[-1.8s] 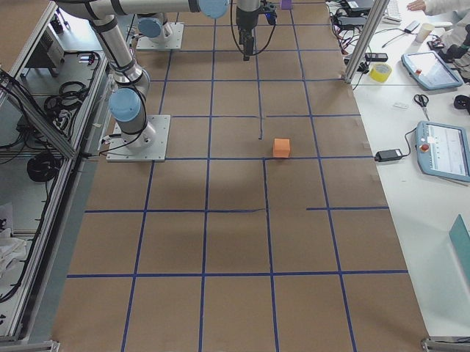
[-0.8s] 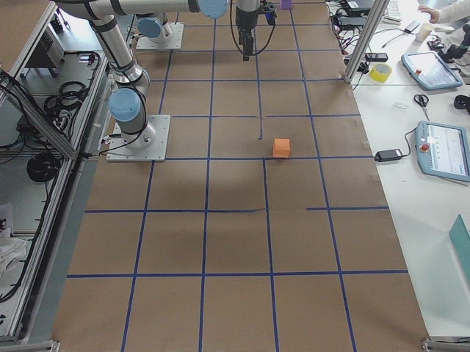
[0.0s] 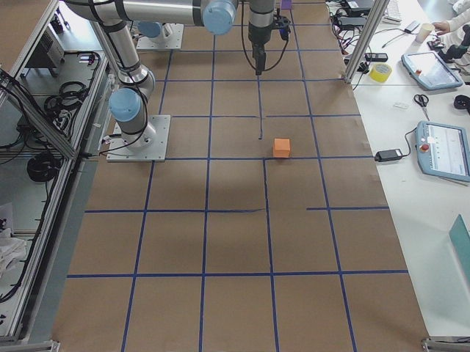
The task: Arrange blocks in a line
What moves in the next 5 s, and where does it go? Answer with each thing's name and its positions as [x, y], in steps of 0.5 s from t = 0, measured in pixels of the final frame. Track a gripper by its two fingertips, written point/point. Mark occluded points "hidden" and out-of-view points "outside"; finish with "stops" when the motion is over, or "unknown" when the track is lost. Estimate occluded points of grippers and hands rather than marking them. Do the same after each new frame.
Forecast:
orange block: [281, 148] [281, 148] [281, 148] [283, 141] [284, 135] [285, 127] [281, 98] [278, 69] [275, 68] [272, 70] [270, 72]
robot's right gripper: [262, 68]/[264, 85] [284, 113]/[285, 130] [288, 130]/[289, 147] [283, 139]/[285, 154] [280, 142]/[281, 152] [283, 115]/[285, 125] [280, 80]/[281, 89] [278, 64]/[278, 71] [272, 65]/[272, 72] [268, 69]/[269, 76] [268, 68]/[270, 75]

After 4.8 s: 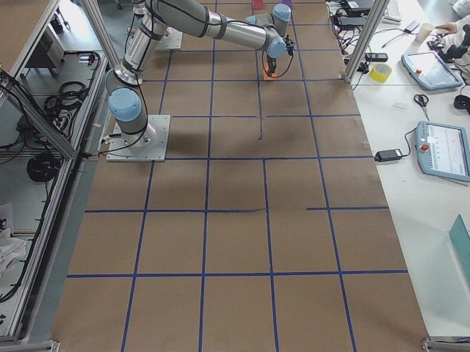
robot's left gripper: outside outside outside outside outside outside/[272, 4] [277, 32]/[279, 41] [280, 49]/[282, 59] [280, 53]/[281, 64] [278, 57]/[279, 68] [273, 60]/[274, 72]
robot's right gripper: [268, 69]/[269, 76] [268, 68]/[270, 75] [268, 68]/[269, 75] [272, 58]/[274, 70] [276, 57]/[278, 71] [265, 53]/[269, 68] [256, 48]/[259, 63] [255, 45]/[258, 59] [249, 44]/[251, 58] [246, 46]/[249, 60] [245, 47]/[248, 62]

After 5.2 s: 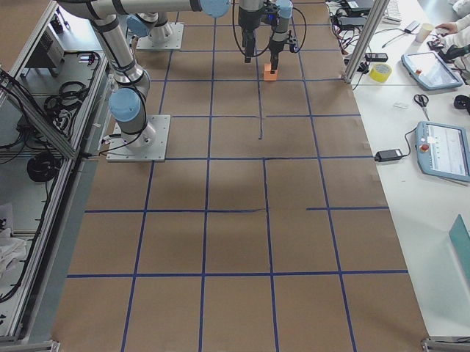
orange block: [270, 72] [275, 61] [280, 51] [284, 40] [281, 28] [278, 15] [275, 3] [273, 3] stops
robot's left gripper: [271, 62]/[272, 73] [269, 64]/[269, 75] [271, 66]/[272, 72] [280, 41]/[282, 46] [279, 15]/[281, 20] [275, 1]/[275, 6] outside/[274, 1] outside outside outside/[269, 3] [270, 0]/[270, 4]

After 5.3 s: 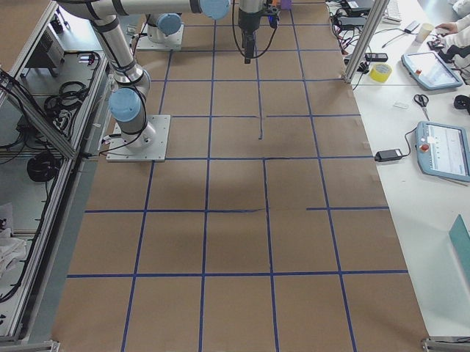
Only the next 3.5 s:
robot's left gripper: [270, 1]/[270, 5] [269, 1]/[269, 5] [269, 1]/[269, 4] [269, 1]/[269, 5] outside/[272, 3] outside outside outside

